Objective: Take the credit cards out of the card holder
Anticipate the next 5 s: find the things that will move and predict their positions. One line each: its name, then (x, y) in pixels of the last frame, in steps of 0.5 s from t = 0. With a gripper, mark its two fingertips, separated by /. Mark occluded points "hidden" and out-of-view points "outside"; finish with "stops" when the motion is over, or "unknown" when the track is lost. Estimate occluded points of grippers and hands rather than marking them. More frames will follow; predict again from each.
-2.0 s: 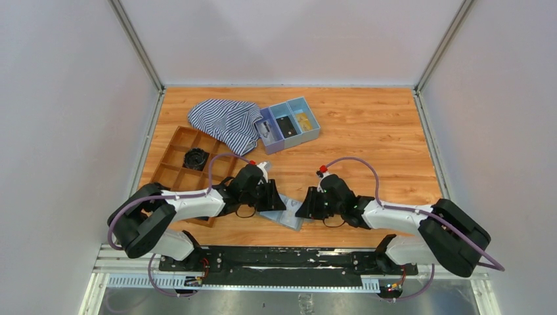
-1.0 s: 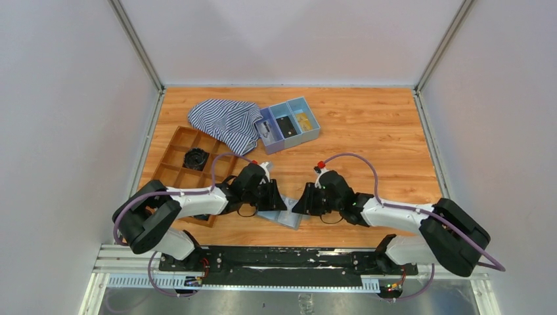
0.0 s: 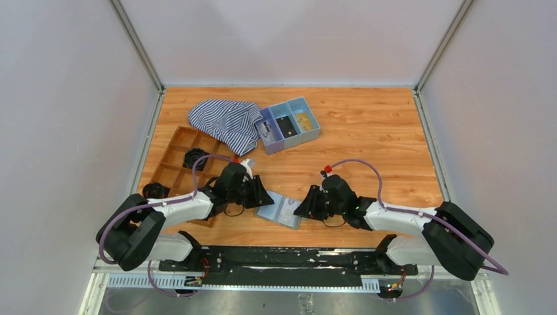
silver card with black stripe: hidden hidden hidden (271, 207) (271, 207) (273, 206) (273, 207) (276, 208) (284, 212) (288, 213) (288, 210)
robot's left gripper: (269, 203)/(274, 201) (267, 204)/(272, 203) (267, 204)/(272, 203) (255, 185)/(261, 184) (254, 191)/(261, 191) (261, 204)/(267, 204) (265, 205)/(270, 204) stops
robot's right gripper: (294, 213)/(299, 214) (290, 213)/(295, 214) (281, 205)/(285, 207) (264, 199)/(269, 200) (278, 202)/(284, 203) (280, 206)/(284, 209) (279, 206)/(280, 207) (282, 210)/(282, 210) (291, 216)/(291, 216) (297, 215)/(297, 215) (293, 209)/(293, 209)

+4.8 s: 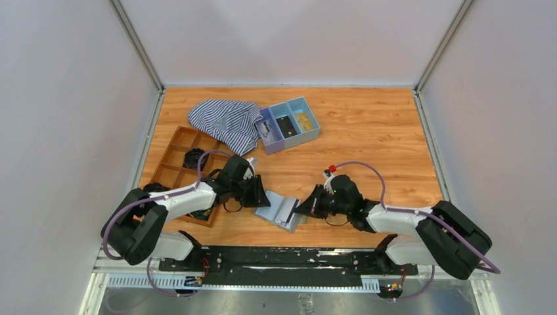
silver card with black stripe: (288, 211) (288, 208) (290, 205) (283, 178) (275, 144) (275, 131) (272, 128) (266, 131) (261, 133) stops
robot's left gripper: (265, 205)/(270, 204) (266, 205)/(270, 204) (266, 194)/(271, 194) (251, 184)/(256, 183) (247, 184)/(252, 183) stops
robot's right gripper: (295, 211)/(295, 211) (294, 208)/(294, 208) (296, 205)/(296, 205) (289, 184)/(289, 184) (279, 143)/(279, 143) (278, 128)/(278, 128) (275, 124)/(275, 124) (263, 129)/(266, 128) (251, 133)/(258, 130) (257, 127)/(265, 125) (255, 131)/(263, 127)

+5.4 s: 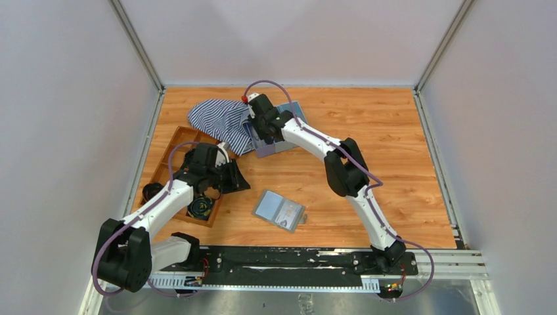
robot's left gripper: (245, 188)/(250, 186) (245, 188)/(250, 186) (245, 188)/(250, 186) (245, 188)/(250, 186) (245, 188)/(250, 187) (245, 189)/(250, 187) (245, 190)/(250, 189) (247, 189)/(251, 187) (252, 187)/(257, 186) (256, 192)/(262, 191) (276, 209)/(285, 210)
robot's right gripper: (260, 132)/(262, 131) (264, 129)/(264, 129) (259, 133)/(259, 133) (251, 135)/(254, 133) (251, 133)/(255, 130) (254, 125)/(255, 124) (253, 139)/(254, 139) (258, 123)/(261, 121) (302, 166)/(319, 160) (331, 190)/(353, 188) (317, 207)/(336, 207)

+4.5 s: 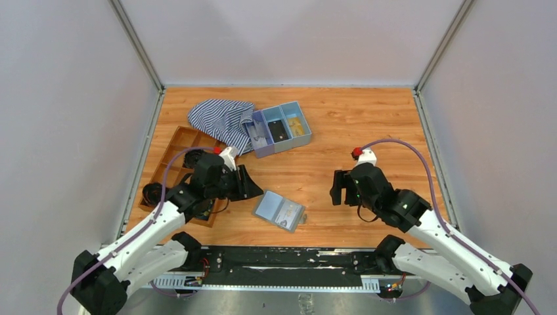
robot's left gripper: (257, 192)/(263, 191) (277, 209)/(287, 210) (288, 211)/(299, 216) (293, 210)/(297, 212) (267, 195)/(273, 196) (258, 208)/(264, 209) (259, 208)/(265, 209) (261, 208)/(267, 209) (246, 194)/(252, 193) (260, 200)/(265, 200) (269, 206)/(273, 205)
robot's right gripper: (331, 191)/(353, 189) (317, 207)/(336, 207) (319, 204)/(338, 204) (322, 203)/(341, 204) (297, 208)/(311, 207) (283, 213)/(297, 215) (282, 216)/(296, 218) (274, 212)/(287, 213) (259, 207)/(271, 207) (280, 210)/(286, 212) (285, 208)/(288, 209)

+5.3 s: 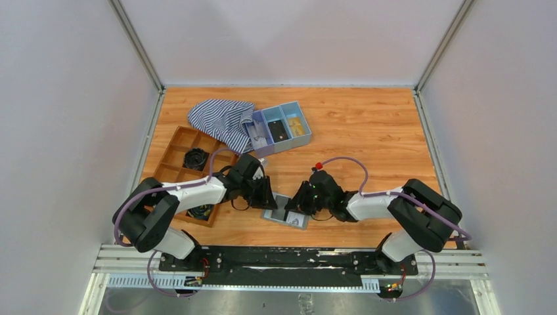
black credit card: (280, 208) (286, 210) (292, 212) (301, 209) (302, 203) (291, 198) (284, 164) (279, 128) stops
robot's left gripper: (274, 208)/(278, 207) (276, 209)/(279, 208) (278, 209)/(282, 208) (276, 208)/(280, 208) (280, 203)/(290, 201) (287, 201)/(292, 200) (289, 196)/(289, 196) (281, 123)/(281, 123) (271, 121)/(271, 121) (273, 132)/(273, 132) (279, 128)/(282, 128)
robot's right gripper: (285, 208)/(287, 209) (291, 211)/(291, 211) (298, 211)/(298, 211) (310, 211)/(310, 211) (309, 203)/(309, 203) (297, 198)/(297, 198) (295, 196)/(298, 197) (317, 188)/(328, 189) (322, 200)/(334, 202) stops

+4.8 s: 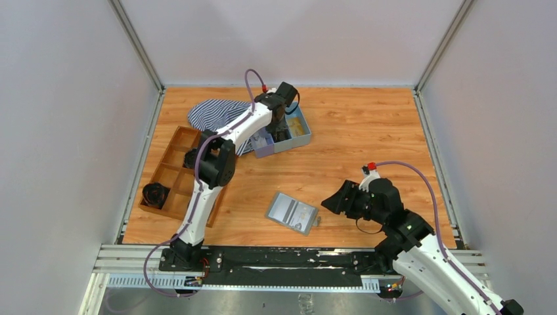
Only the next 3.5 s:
robot's left gripper: (274, 131)/(277, 131) (286, 125)/(288, 124) (285, 125)/(287, 125) (285, 126)/(288, 126) (283, 133)/(283, 133) (282, 130)/(284, 130) (272, 125)/(275, 125) unknown
robot's right gripper: (322, 202)/(334, 205) (323, 203)/(335, 206) (324, 203)/(335, 206) (324, 203)/(335, 206) (324, 204)/(335, 206) (323, 204)/(336, 207) (356, 178)/(383, 182) unknown

